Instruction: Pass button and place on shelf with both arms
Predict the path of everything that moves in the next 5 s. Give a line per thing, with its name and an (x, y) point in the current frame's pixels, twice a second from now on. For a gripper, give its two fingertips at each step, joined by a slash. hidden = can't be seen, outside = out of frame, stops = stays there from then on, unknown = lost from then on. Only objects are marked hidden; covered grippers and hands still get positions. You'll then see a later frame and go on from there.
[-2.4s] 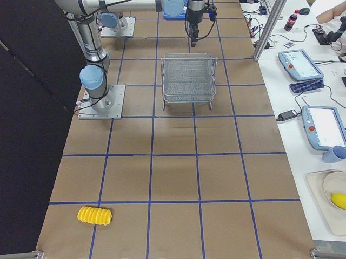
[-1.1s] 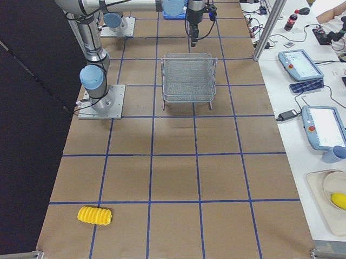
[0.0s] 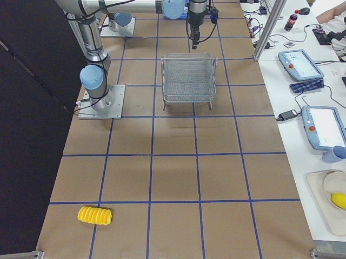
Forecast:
red push button: hidden hidden hidden hidden hidden hidden hidden hidden (198, 25) (190, 37) hidden
wire mesh shelf tray: (189, 77) (189, 77) (189, 77) (189, 77) (189, 77) (189, 77) (189, 74) (189, 71) (189, 68) (189, 63) (189, 61)
right gripper: (195, 49)/(195, 46) (196, 67)/(196, 64) (197, 85)/(197, 81) (195, 98)/(195, 95) (190, 108)/(191, 105) (185, 118)/(186, 114) (186, 114)/(187, 110) (186, 109)/(187, 106) (186, 105)/(187, 101) (186, 99)/(187, 96) (188, 94)/(189, 91)
left gripper: outside outside outside outside outside outside outside outside (193, 24)/(198, 22) (185, 36)/(191, 35) (182, 43)/(188, 42)

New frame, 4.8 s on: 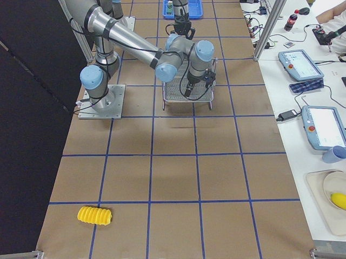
red push button: hidden hidden (191, 59) hidden hidden hidden hidden hidden (191, 71) (191, 73) (191, 74)
wire mesh shelf tray: (189, 62) (189, 61) (189, 60) (189, 60) (189, 60) (189, 61) (189, 62) (189, 66) (189, 72) (189, 75) (189, 77)
right gripper: (187, 97)/(188, 93) (192, 90)/(193, 86) (197, 83)/(198, 79) (197, 81)/(197, 78) (192, 85)/(192, 82) (189, 89)/(190, 86) (187, 93)/(189, 90) (187, 99)/(188, 95) (188, 106)/(189, 102) (192, 102)/(193, 98) (197, 98)/(198, 94)
left gripper: (182, 42)/(188, 40) (183, 47)/(189, 46) (185, 53)/(190, 52) outside outside outside outside outside outside outside outside

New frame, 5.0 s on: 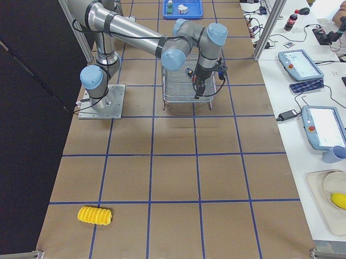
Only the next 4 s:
right gripper: (197, 99)/(198, 95) (195, 77)/(196, 74) (194, 55)/(194, 52) (193, 44)/(193, 41) (192, 43)/(192, 40) (192, 43)/(192, 40) (192, 43)/(192, 40) (191, 44)/(191, 41) (190, 45)/(190, 43)

